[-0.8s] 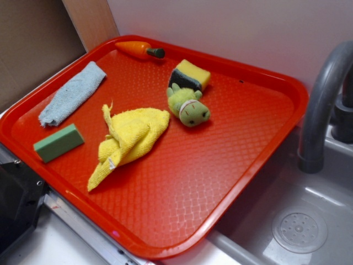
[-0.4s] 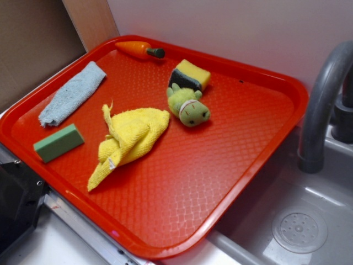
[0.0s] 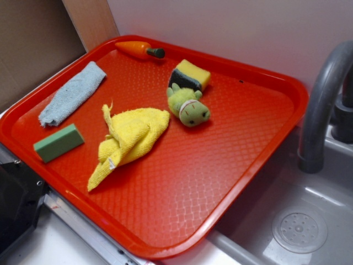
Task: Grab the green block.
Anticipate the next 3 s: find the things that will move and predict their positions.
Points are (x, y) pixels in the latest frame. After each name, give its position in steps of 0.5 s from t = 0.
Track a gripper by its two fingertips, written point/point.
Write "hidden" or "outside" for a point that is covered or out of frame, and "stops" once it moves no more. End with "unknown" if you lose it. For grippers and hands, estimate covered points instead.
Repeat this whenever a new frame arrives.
green block: (58, 143) (58, 143) (58, 143) (58, 143) (58, 143) (57, 142) (53, 129)
robot's right gripper: outside (1, 48)/(13, 66) (32, 74)/(45, 96) (43, 102)/(52, 127) (45, 118)/(53, 146) (49, 133)/(56, 153) (47, 134)/(52, 148)

